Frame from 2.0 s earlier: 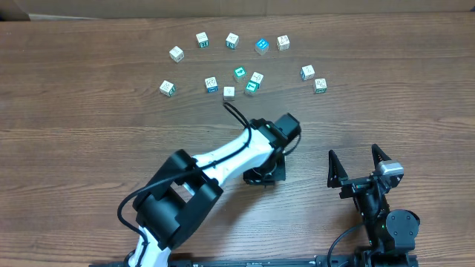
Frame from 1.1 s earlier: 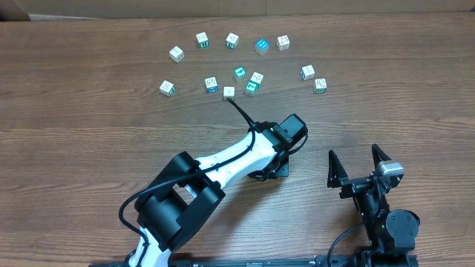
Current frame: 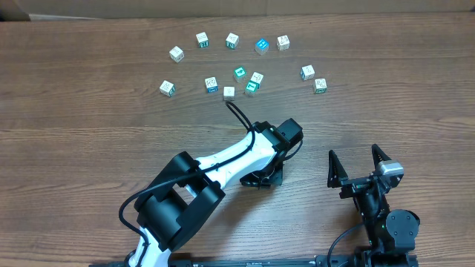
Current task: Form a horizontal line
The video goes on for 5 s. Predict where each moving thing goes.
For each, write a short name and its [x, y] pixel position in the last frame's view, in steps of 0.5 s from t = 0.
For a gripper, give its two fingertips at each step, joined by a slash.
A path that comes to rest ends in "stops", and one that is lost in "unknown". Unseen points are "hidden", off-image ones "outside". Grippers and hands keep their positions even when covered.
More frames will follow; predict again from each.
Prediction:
robot's left gripper: [259, 186]/[259, 186] [226, 170]/[227, 170] [170, 150]/[170, 150] [138, 154]/[154, 141] [133, 158]/[159, 136] stops

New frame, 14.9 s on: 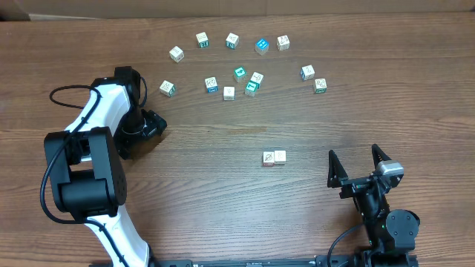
robot's right gripper: [333, 151]/[371, 145] [332, 151]/[368, 146] [329, 153]/[361, 147] [329, 155]/[361, 149] [346, 144]/[384, 135] [370, 54]/[422, 47] outside [328, 24]/[364, 26] [326, 42]/[346, 43] [311, 79]/[330, 80] [312, 85]/[330, 84]

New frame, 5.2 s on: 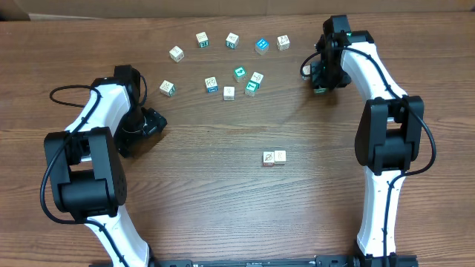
white block with green letter: [320, 86] [324, 93] [330, 89] [339, 90] [332, 114] [320, 130] [310, 135] [305, 144] [306, 146] [307, 150] [307, 152]
robot's right gripper: [316, 85]/[328, 84] [323, 92]/[330, 92] [328, 85]/[336, 86] [333, 81]/[341, 84] [328, 113]/[336, 116] [317, 126]/[323, 129] [306, 134]/[313, 135] [303, 143]/[310, 144] [304, 145]/[310, 146] [305, 150]/[312, 151] [305, 151]/[312, 152]

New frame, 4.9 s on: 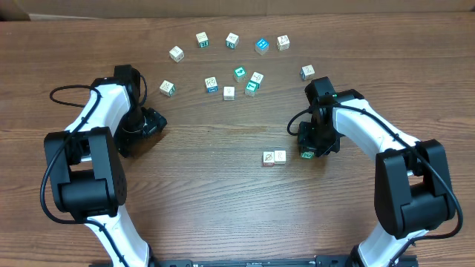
robot's right gripper: [305, 150]/[312, 151] [305, 152]/[312, 153] [305, 153]/[313, 154] [301, 152]/[317, 155] [298, 152]/[319, 155] [292, 149]/[324, 154] [298, 139]/[320, 144] [316, 140]/[323, 142] [325, 147]/[327, 148] [325, 150]/[327, 151] [323, 151]/[326, 151]

